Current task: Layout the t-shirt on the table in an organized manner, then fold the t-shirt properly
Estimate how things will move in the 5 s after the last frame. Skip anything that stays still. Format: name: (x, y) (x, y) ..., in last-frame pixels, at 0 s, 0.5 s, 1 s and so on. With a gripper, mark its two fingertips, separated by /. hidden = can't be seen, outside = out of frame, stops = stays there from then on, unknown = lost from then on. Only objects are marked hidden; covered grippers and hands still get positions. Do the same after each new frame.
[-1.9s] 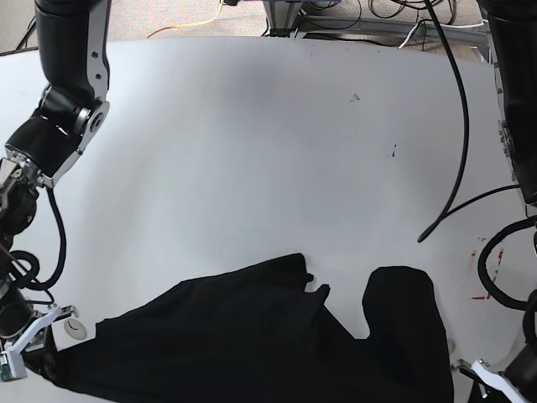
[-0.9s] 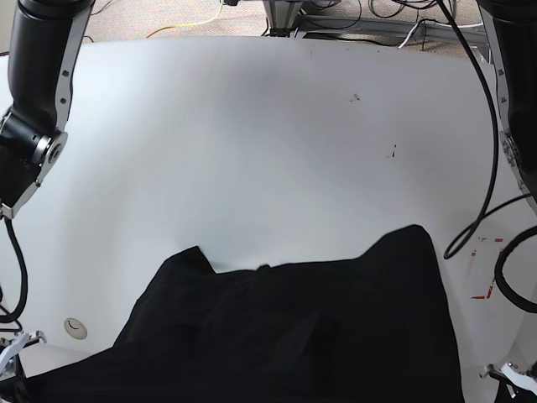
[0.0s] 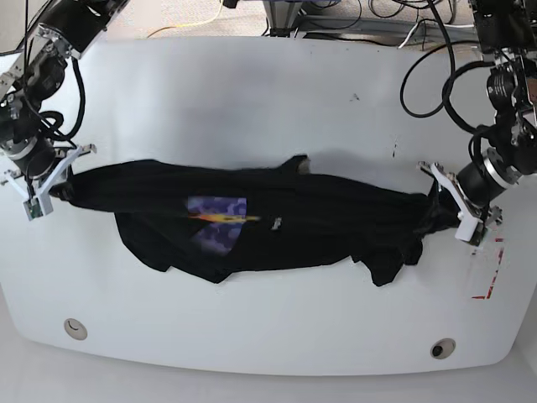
black printed t-shirt: (262, 213) (271, 169) (278, 138) (280, 128) stops
robot's left gripper: (423, 242)/(421, 240) (424, 145)/(422, 144) (426, 92)/(424, 91) (428, 87)/(421, 85) (444, 97)/(419, 88) (459, 105)/(434, 96) (479, 136)/(453, 128) (489, 183)/(462, 177) (486, 216)/(459, 210) (483, 218)/(455, 211) (481, 224)/(453, 217)
robot's right gripper: (71, 201)/(69, 202) (90, 132)/(89, 133) (111, 96)/(109, 97) (115, 91)/(107, 93) (113, 88)/(82, 95) (106, 82)/(74, 89) (89, 94)/(57, 99) (89, 140)/(60, 140) (108, 173)/(82, 171) (127, 176)/(102, 174) (140, 178)/(115, 177)

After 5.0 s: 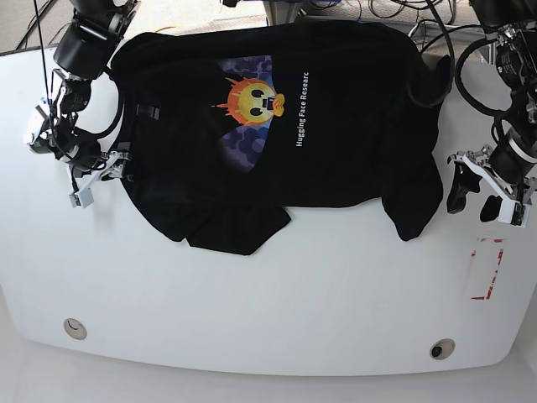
black printed t-shirt: (281, 125) (281, 125) (283, 125) (284, 125) (284, 125) (284, 124) (287, 124) (296, 125) (304, 123) (303, 123) (281, 128)
robot's left gripper: (481, 224)/(453, 217) (450, 229)/(423, 222) (406, 229)/(381, 220) (403, 221)/(378, 214) (381, 210)/(357, 199) (382, 199)/(359, 190) (379, 198)/(377, 197) (414, 210)/(412, 209) (439, 192)/(437, 192) (439, 191)/(437, 190) (476, 189)/(475, 189)
robot's right gripper: (140, 178)/(115, 177) (141, 177)/(124, 176) (150, 174)/(150, 175) (151, 174)/(150, 174) (151, 175)/(151, 175) (151, 175)/(151, 175) (151, 175)/(151, 175) (151, 175)/(150, 175) (155, 179)/(154, 179) (154, 184)/(153, 184) (117, 189)/(116, 190)

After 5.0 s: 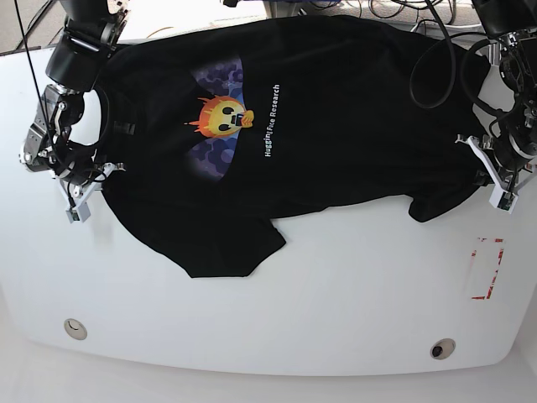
black printed t-shirt: (281, 128) (283, 128) (285, 128) (283, 127) (283, 127) (283, 127) (284, 127) (285, 127) (287, 129) (303, 163) (308, 235)
robot's left gripper: (476, 189)/(475, 189) (489, 174)/(489, 174) (503, 157)/(494, 154) (521, 171)/(492, 165) (505, 200)/(476, 194) (479, 201)/(453, 197) (458, 193)/(433, 187) (443, 183)/(440, 182) (454, 190)/(453, 190) (474, 237)/(472, 236) (507, 332)/(506, 332)
robot's right gripper: (117, 189)/(116, 190) (120, 188)/(119, 188) (121, 188)/(121, 188) (124, 187)/(123, 187) (128, 187)/(128, 187) (129, 187)/(128, 187) (134, 187)/(133, 187) (134, 187)/(133, 187) (131, 192)/(131, 192) (115, 234)/(114, 234) (76, 303)/(75, 303)

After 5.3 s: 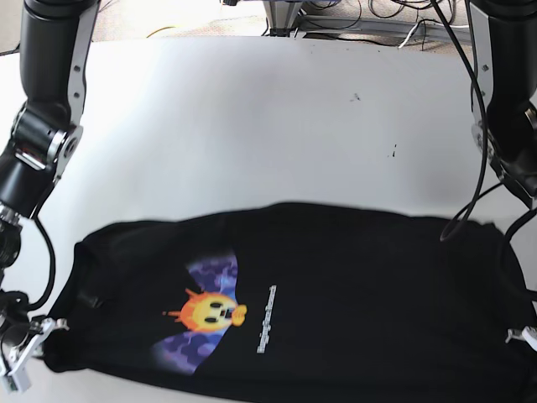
black printed t-shirt: (297, 306) (296, 317) (294, 328) (284, 273) (271, 201) (275, 194) (279, 186) (282, 177) (284, 170) (285, 164) (286, 159)
robot's left gripper: (526, 396)/(524, 396) outside (533, 389)/(531, 388) (481, 261)/(480, 260) (462, 184)/(461, 184) (464, 149)/(463, 149) (477, 138)/(476, 137) (479, 137)/(478, 137) (480, 126)/(479, 125) (484, 115)/(479, 112) (490, 111)/(474, 103)
robot's right gripper: (59, 353)/(59, 354) outside (34, 367)/(33, 367) (60, 253)/(59, 253) (98, 180)/(98, 180) (113, 139)/(112, 139) (108, 121)/(107, 122) (95, 107)/(94, 107) (95, 94)/(94, 95) (103, 87)/(78, 93) (100, 93)/(64, 102)

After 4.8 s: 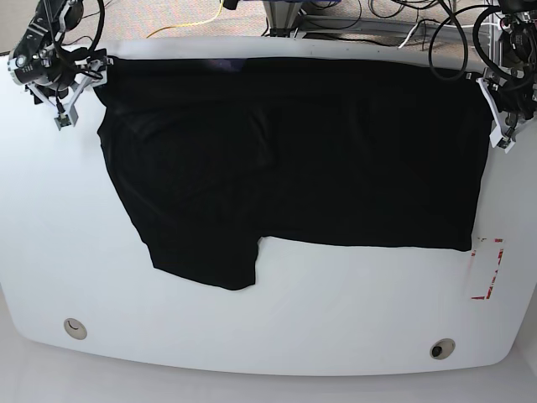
black printed t-shirt: (286, 160) (287, 158) (287, 157) (288, 155) (288, 155) (288, 155) (288, 155) (288, 155) (290, 163) (277, 184) (273, 187)
robot's left gripper: (490, 111)/(474, 104) (496, 109)/(480, 101) (496, 101)/(480, 92) (485, 122)/(468, 112) (504, 136)/(487, 128) (521, 187)/(504, 185) (467, 203)/(449, 202) (448, 198)/(430, 195) (443, 203)/(426, 203) (424, 225)/(407, 224) (415, 227)/(398, 224)
robot's right gripper: (102, 86)/(68, 94) (86, 101)/(51, 108) (84, 97)/(49, 105) (101, 98)/(65, 108) (108, 99)/(73, 107) (113, 132)/(77, 138) (130, 169)/(100, 171) (126, 173)/(120, 173) (127, 184)/(121, 183) (114, 201)/(109, 200) (118, 212)/(101, 212)

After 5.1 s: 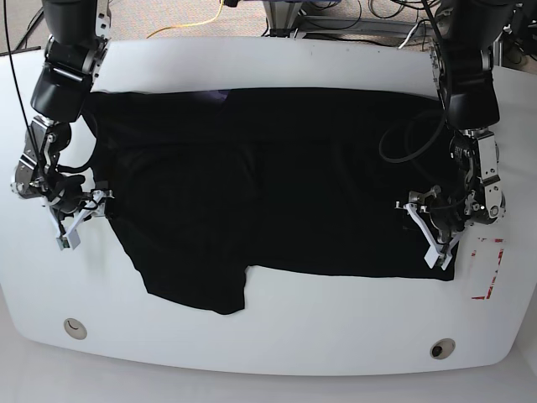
robot's left gripper: (418, 234)/(400, 230) (447, 227)/(428, 220) (457, 191)/(438, 182) (472, 158)/(453, 150) (475, 147)/(456, 139) (486, 139)/(467, 132) (487, 131)/(468, 125) (458, 133)/(451, 130) (461, 139)/(460, 139) (485, 145)/(484, 144) (484, 134)/(483, 134)
robot's right gripper: (114, 217)/(92, 218) (112, 187)/(79, 193) (112, 147)/(80, 153) (115, 118)/(81, 126) (119, 110)/(88, 114) (106, 115)/(102, 116) (106, 114)/(103, 114) (102, 121)/(100, 121) (101, 114)/(100, 114) (96, 106)/(95, 106) (96, 84)/(94, 84)

